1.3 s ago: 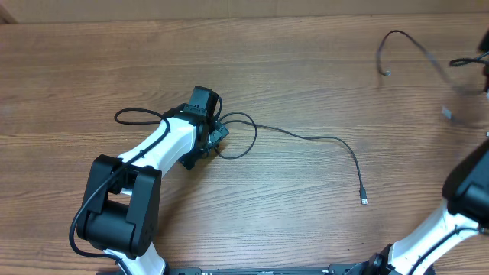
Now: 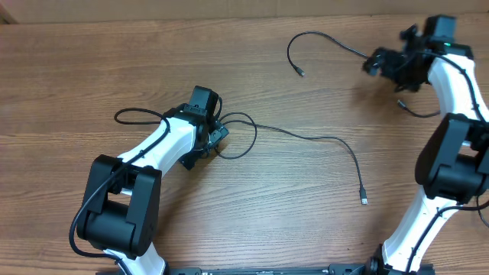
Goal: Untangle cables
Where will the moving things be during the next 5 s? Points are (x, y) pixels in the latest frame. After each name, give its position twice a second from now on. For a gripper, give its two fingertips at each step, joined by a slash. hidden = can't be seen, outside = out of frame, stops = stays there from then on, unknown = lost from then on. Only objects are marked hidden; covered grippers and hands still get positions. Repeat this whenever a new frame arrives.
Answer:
black cable with silver plug: (386, 67) (387, 66) (387, 66) (388, 65) (402, 63) (416, 61) (439, 65) (445, 80) stops
robot's left gripper: (191, 158)/(216, 135) (191, 158)/(216, 135) (191, 158)/(216, 135) (191, 158)/(216, 135) (191, 158)/(216, 135) (191, 158)/(216, 135) (191, 158)/(216, 135) (191, 158)/(216, 135) (191, 158)/(216, 135) (191, 158)/(216, 135) (176, 129)/(214, 119)
robot's right gripper: (364, 68)/(393, 80) (336, 68)/(349, 90) (288, 58)/(318, 59) (293, 60)/(314, 58) (298, 70)/(305, 70) (316, 67)/(316, 67) (448, 34)/(458, 40) (400, 77)/(429, 97) (331, 90)/(368, 101) (332, 120)/(379, 130) (330, 164)/(375, 181)

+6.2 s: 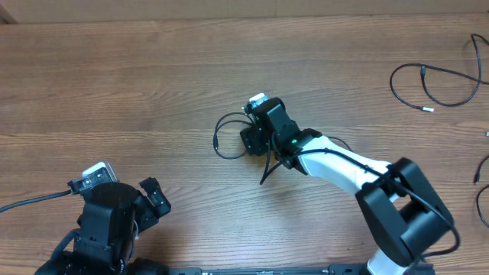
black USB cable: (280, 135) (283, 137) (280, 143) (322, 140) (371, 105) (361, 82) (368, 76) stops
robot's right gripper: (245, 133)/(266, 122) (268, 124)/(282, 118) (268, 143)/(270, 142) (310, 129)/(310, 129) (375, 74)/(375, 74) (360, 32)/(360, 32) (348, 25)/(361, 24) (345, 50)/(382, 50) (373, 93)/(422, 92) (384, 180)/(437, 178) (381, 222)/(432, 223)

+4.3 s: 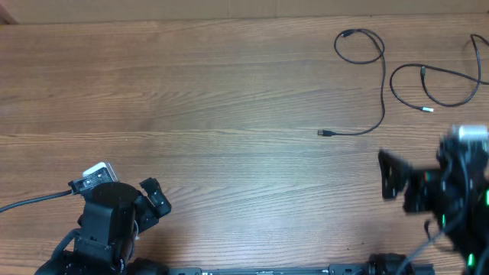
robot's right gripper: (382, 154)/(435, 151) (389, 207)/(443, 207) (372, 226)/(421, 222) (371, 226)/(419, 222) (389, 186)/(445, 175) (394, 176)/(455, 159) (370, 152)/(423, 137) (353, 152)/(396, 143) (349, 156)/(388, 150) (360, 152)/(400, 152) (364, 151)/(404, 153)

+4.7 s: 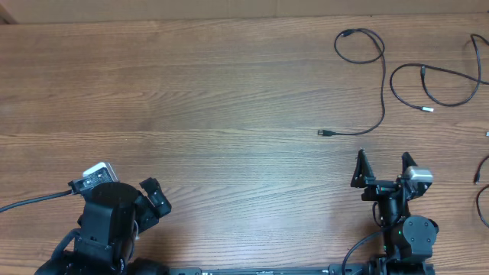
robot's left gripper: (115, 205)/(156, 182) (115, 205)/(156, 182) (115, 206)/(156, 183) (88, 231)/(123, 201) (89, 250)/(119, 225) (113, 181)/(150, 171) (138, 161)/(173, 158) (145, 161)/(183, 162) (145, 160)/(183, 162) (142, 160)/(182, 162) (140, 159)/(182, 163)

